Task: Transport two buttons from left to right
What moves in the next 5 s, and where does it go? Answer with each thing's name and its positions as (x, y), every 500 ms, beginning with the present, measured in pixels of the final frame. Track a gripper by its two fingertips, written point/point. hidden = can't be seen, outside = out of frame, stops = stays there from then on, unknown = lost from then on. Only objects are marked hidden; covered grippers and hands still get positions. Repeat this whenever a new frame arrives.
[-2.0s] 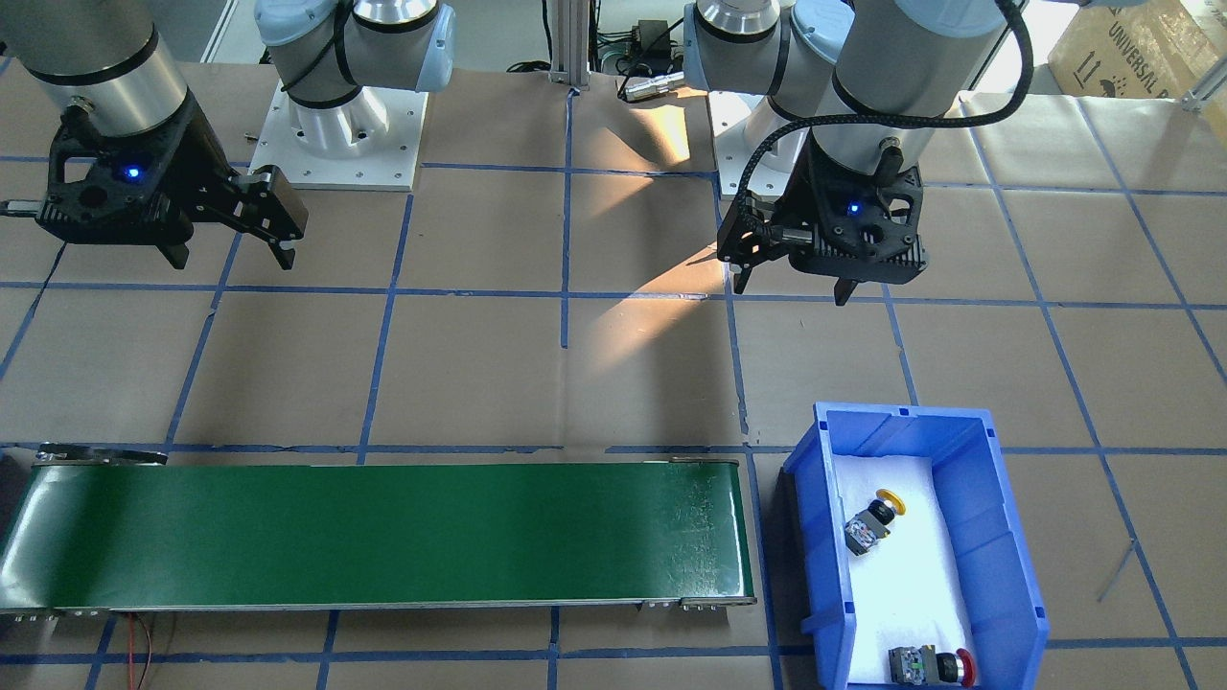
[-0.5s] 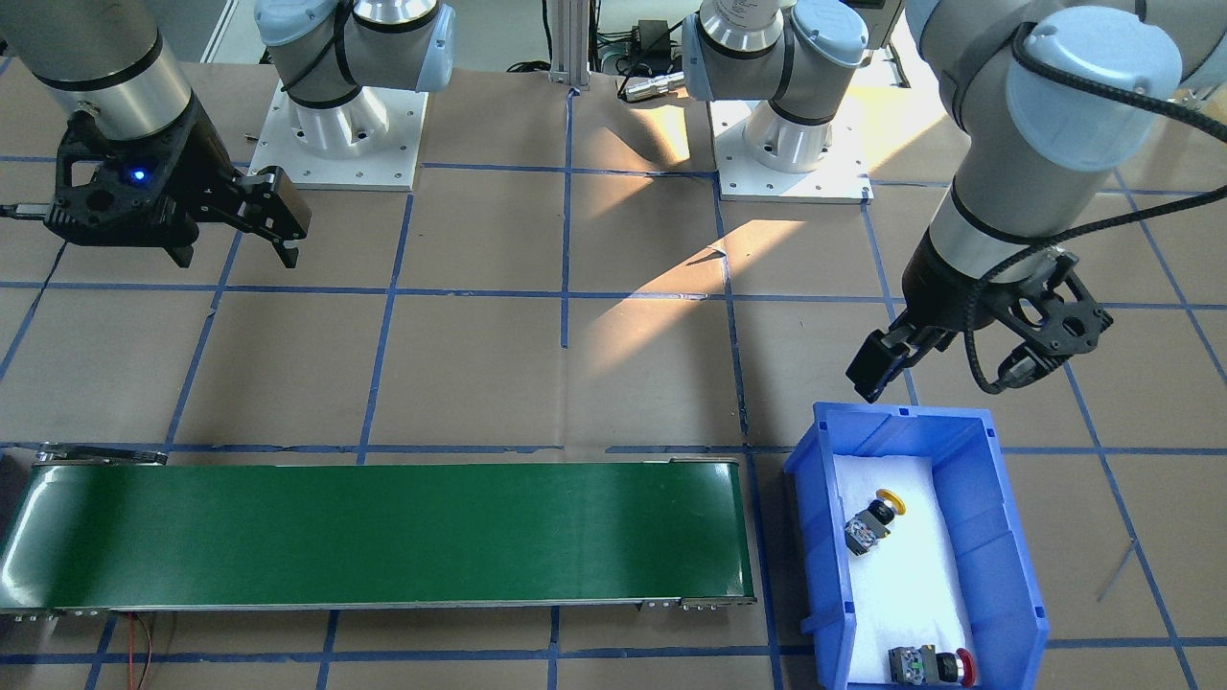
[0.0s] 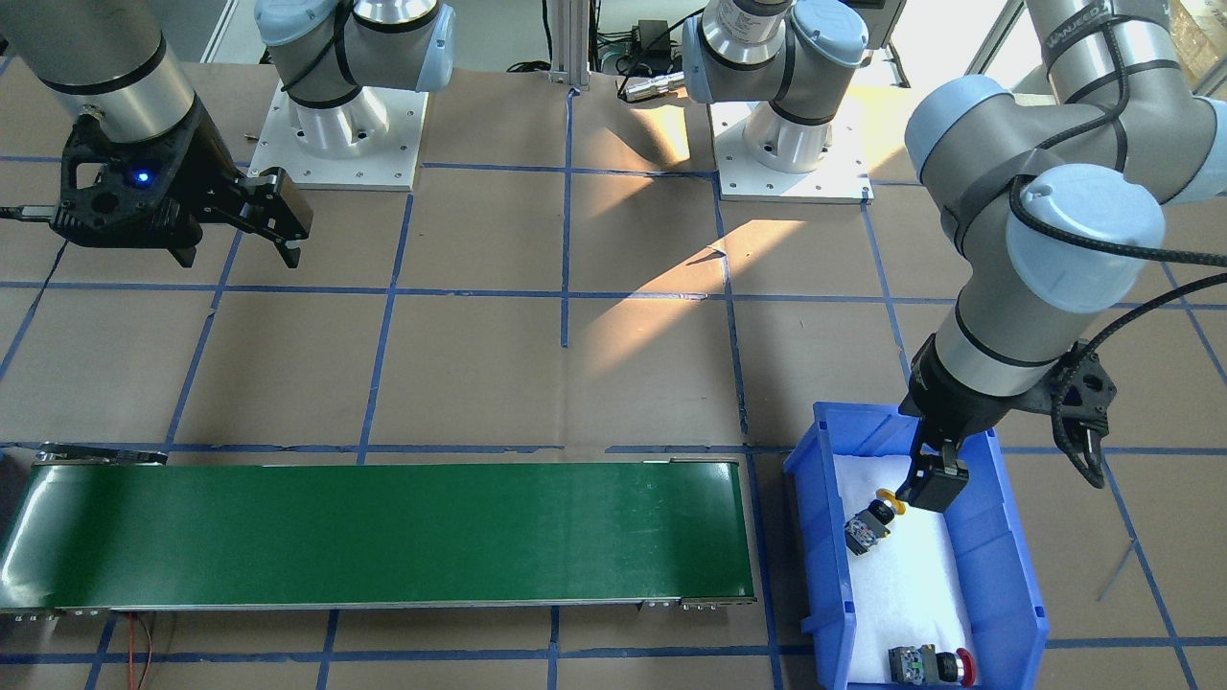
yellow-capped push button: (874, 521) (874, 521) (874, 521) (881, 521) (894, 521) (906, 521) (881, 506) (835, 495) (774, 493) (714, 491) (687, 508)
robot's left gripper: (907, 416)/(903, 494) (890, 469)/(919, 548) (867, 506)/(907, 579) (848, 513)/(884, 579) (854, 533)/(872, 565) (883, 517)/(902, 552) (884, 496)/(893, 535) (798, 469)/(779, 500) (766, 455)/(730, 466) (744, 472)/(706, 473) (703, 501)/(667, 499)

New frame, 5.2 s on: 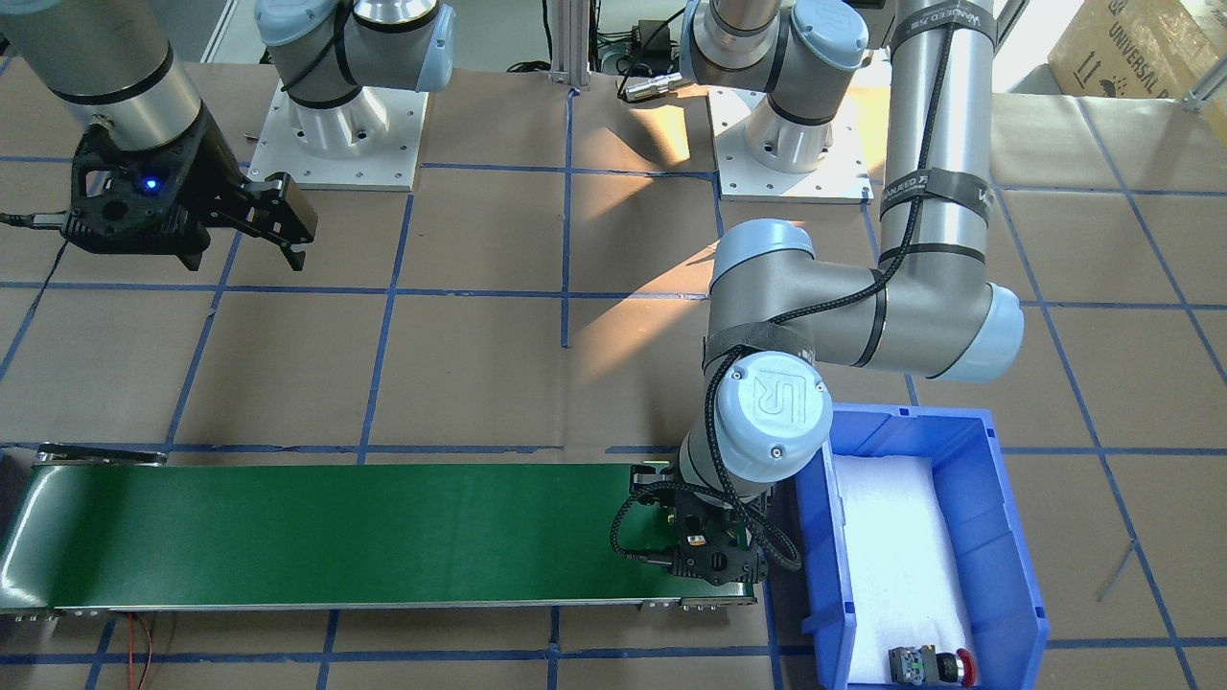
yellow-capped push button: (683, 516) (677, 515) (671, 514) (665, 514) (654, 514) (642, 514) (631, 514) (619, 514) (608, 514) (596, 514) (586, 514)
robot's left gripper: (700, 504)/(664, 500) (694, 497)/(659, 493) (720, 496)/(644, 489) (784, 469)/(702, 482) (888, 475)/(837, 536) (963, 509)/(950, 591) (964, 538)/(987, 625) (958, 578)/(995, 665) (947, 601)/(979, 686) (935, 604)/(963, 687) (926, 601)/(953, 682)

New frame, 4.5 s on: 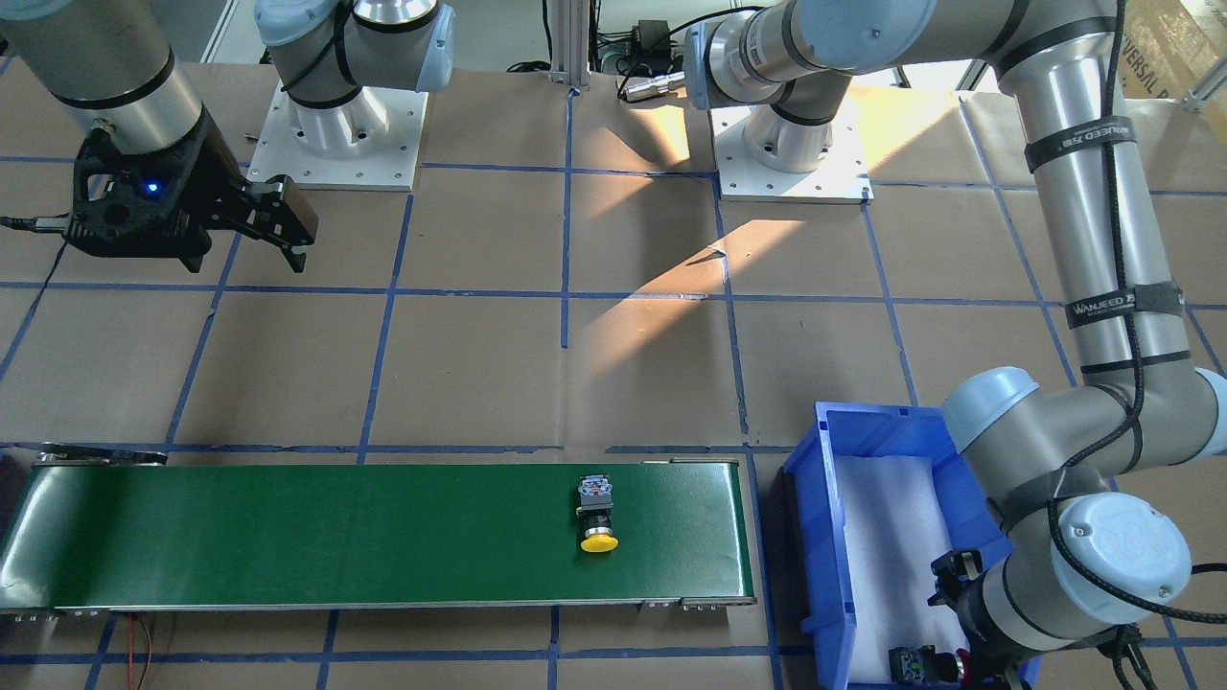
yellow-capped push button: (596, 514) (586, 514) (576, 514) (565, 514) (553, 514) (542, 514) (531, 514) (519, 514) (507, 515) (495, 516) (482, 516)
red-capped push button: (932, 665) (929, 661) (927, 657) (923, 650) (919, 623) (917, 577) (812, 543) (749, 516) (708, 491) (689, 485) (686, 493)
robot's left gripper: (935, 604)/(963, 687) (926, 601)/(953, 682) (918, 593)/(942, 673) (917, 604)/(931, 652) (921, 602)/(932, 639) (928, 553)/(939, 593) (825, 518)/(826, 556) (755, 499)/(741, 531) (726, 496)/(694, 508) (719, 508)/(684, 503) (713, 515)/(681, 502)

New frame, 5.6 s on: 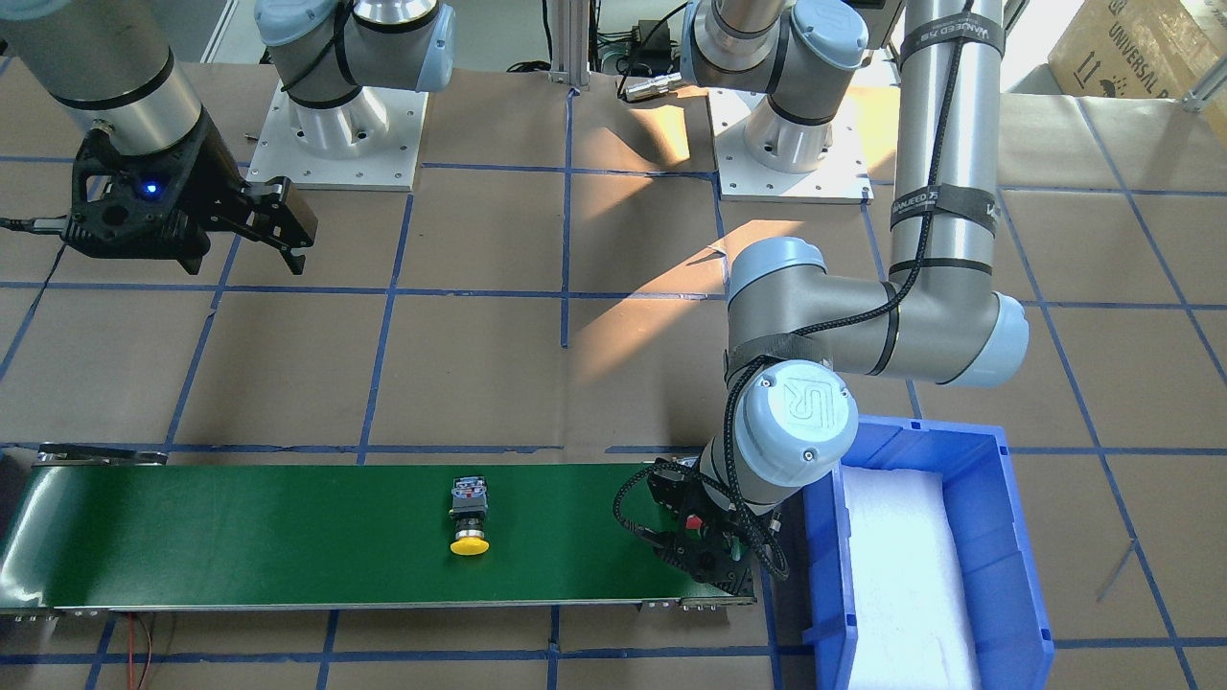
yellow-capped push button: (470, 516) (457, 516) (443, 516) (432, 516) (420, 516) (407, 517) (394, 517) (382, 517) (370, 517) (357, 517) (344, 517)
red-capped push button: (681, 500) (674, 500) (668, 500) (657, 500) (644, 501) (631, 502) (619, 502) (608, 502) (597, 502) (585, 502) (572, 502)
robot's left gripper: (708, 526)/(676, 511) (706, 535)/(670, 518) (724, 529)/(650, 497) (765, 434)/(677, 416) (828, 296)/(742, 294) (851, 242)/(767, 243) (853, 235)/(768, 236) (849, 240)/(765, 242) (879, 253)/(788, 256) (894, 236)/(804, 243) (865, 250)/(777, 252)

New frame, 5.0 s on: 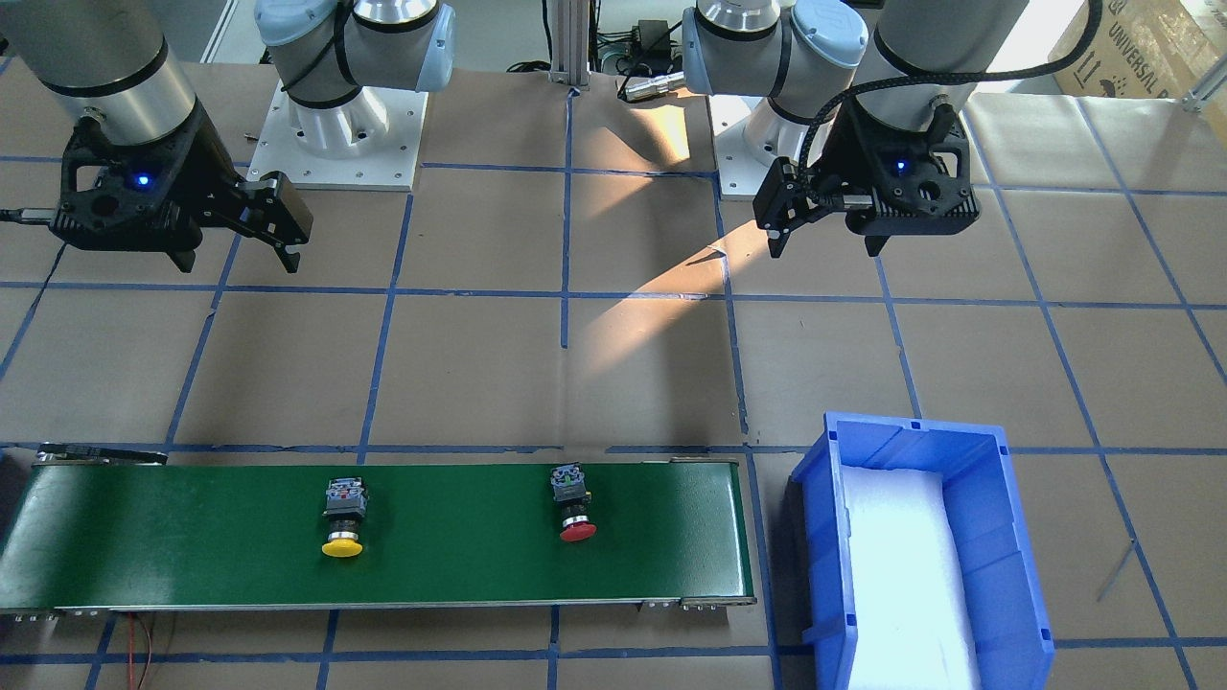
yellow-capped push button: (343, 517) (332, 517) (320, 517) (308, 517) (295, 517) (283, 517) (269, 517) (255, 518) (238, 519) (220, 521) (211, 521)
red-capped push button: (571, 502) (560, 503) (548, 504) (537, 504) (525, 504) (513, 504) (501, 504) (489, 504) (477, 504) (465, 504) (453, 504)
robot's right gripper: (292, 266)/(195, 265) (292, 266)/(195, 265) (257, 313)/(159, 312) (172, 398)/(74, 395) (192, 435)/(101, 433) (219, 458)/(130, 461) (231, 480)/(142, 485) (257, 493)/(169, 496) (283, 504)/(200, 508) (264, 503)/(225, 505) (180, 493)/(139, 497)

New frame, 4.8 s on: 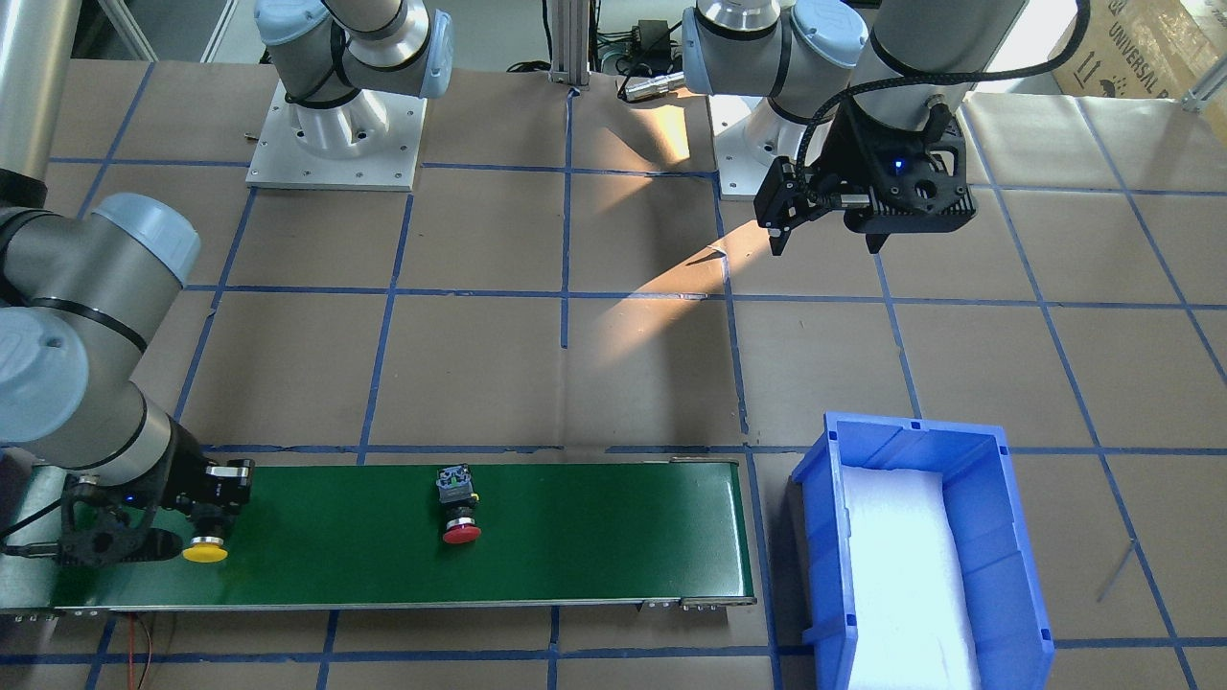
red-capped push button: (458, 504) (446, 504) (435, 504) (423, 505) (411, 506) (399, 506) (386, 506) (374, 506) (362, 506) (350, 506) (343, 506)
robot's right gripper: (238, 505)/(200, 508) (91, 460)/(47, 464) outside outside outside outside outside outside (128, 433)/(30, 431) (195, 486)/(105, 486) (238, 493)/(152, 496)

